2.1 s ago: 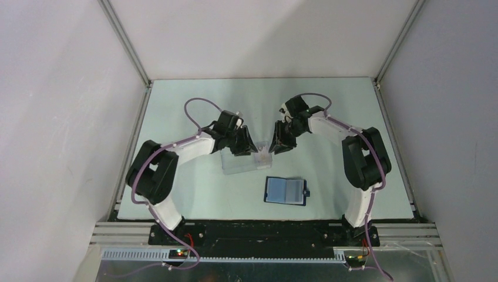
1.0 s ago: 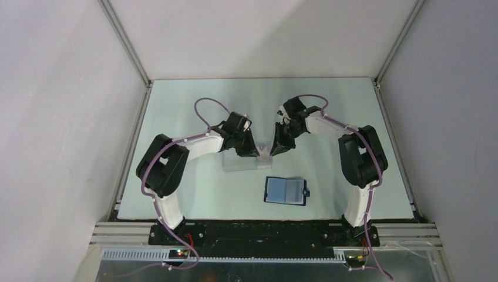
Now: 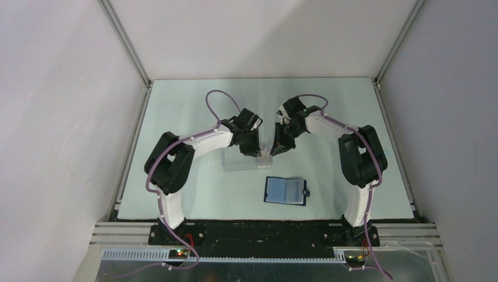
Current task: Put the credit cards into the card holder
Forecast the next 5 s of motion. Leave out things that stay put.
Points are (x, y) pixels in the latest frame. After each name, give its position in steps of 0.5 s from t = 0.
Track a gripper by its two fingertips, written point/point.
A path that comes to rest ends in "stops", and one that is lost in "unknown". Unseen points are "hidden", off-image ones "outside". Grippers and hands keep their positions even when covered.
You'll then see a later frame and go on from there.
robot's left gripper: (258, 155)/(260, 155) (257, 157)/(261, 156) (258, 157)/(261, 157) (259, 157)/(260, 157) (259, 154)/(260, 154) (260, 154)/(262, 153) (263, 151)/(267, 151) (249, 155)/(257, 155) (243, 152)/(252, 151) (246, 151)/(253, 148) (249, 154)/(256, 151)

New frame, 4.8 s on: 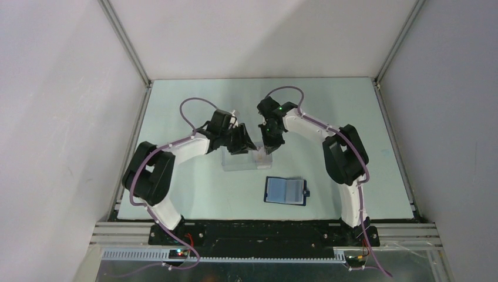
white credit card: (263, 154) (264, 154) (262, 153) (263, 153) (263, 153) (261, 146) (255, 135) (258, 143) (263, 148) (276, 162) (286, 176)
robot's left gripper: (248, 151)/(256, 148) (249, 155)/(256, 152) (254, 153)/(259, 151) (256, 153)/(258, 152) (258, 151)/(261, 150) (262, 153)/(262, 153) (254, 133)/(254, 133) (260, 147)/(260, 147) (262, 147)/(262, 147) (256, 162)/(265, 158) (257, 184)/(264, 181)
robot's right gripper: (268, 153)/(268, 153) (268, 155)/(268, 155) (268, 155)/(268, 155) (268, 155)/(268, 155) (268, 155)/(268, 155) (268, 155)/(268, 155) (265, 140)/(280, 141) (268, 145)/(271, 147) (263, 147)/(263, 147) (276, 157)/(276, 157) (289, 178)/(289, 178)

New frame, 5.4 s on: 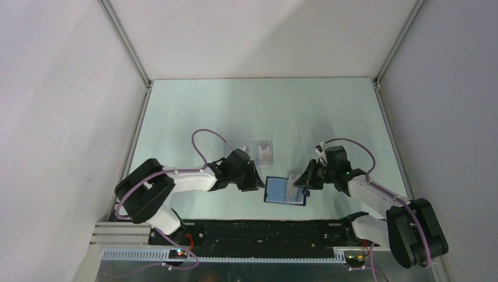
white credit card: (293, 185) (293, 185) (293, 186) (291, 191) (288, 192) (282, 192) (279, 192) (277, 192) (277, 193) (282, 194) (282, 194)
robot's left gripper: (259, 188)/(264, 186) (264, 187)/(267, 186) (266, 188)/(266, 188) (266, 188)/(266, 188) (266, 188)/(266, 188) (266, 188)/(266, 188) (265, 189)/(265, 189) (265, 189)/(265, 189) (261, 190)/(261, 190) (255, 187)/(265, 183) (270, 185)/(278, 182)
robot's right gripper: (294, 184)/(294, 184) (294, 185)/(294, 185) (293, 186)/(293, 186) (293, 190)/(293, 190) (288, 192)/(288, 192) (284, 191)/(284, 191) (272, 187)/(281, 191) (273, 188)/(285, 191) (266, 188)/(281, 190) (273, 191)/(291, 190) (287, 187)/(293, 187)

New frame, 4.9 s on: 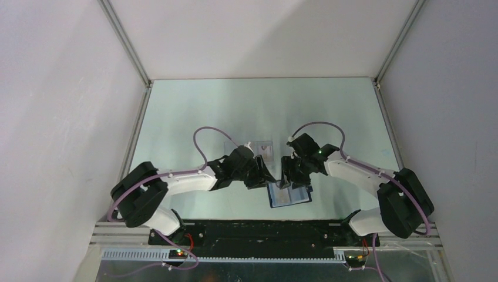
robot's left gripper: (267, 184)/(275, 181) (273, 187)/(280, 184) (273, 189)/(281, 186) (278, 187)/(285, 185) (288, 184)/(295, 182) (301, 186)/(309, 184) (298, 181)/(309, 179) (270, 152)/(279, 148) (253, 146)/(260, 142) (257, 151)/(262, 149) (259, 153)/(261, 152)
robot's right gripper: (281, 187)/(292, 187) (291, 193)/(291, 193) (290, 193)/(290, 193) (290, 194)/(290, 194) (294, 190)/(296, 190) (310, 176)/(312, 177) (309, 175)/(313, 176) (294, 166)/(302, 167) (272, 152)/(279, 155) (271, 154)/(274, 155) (271, 154)/(272, 155)

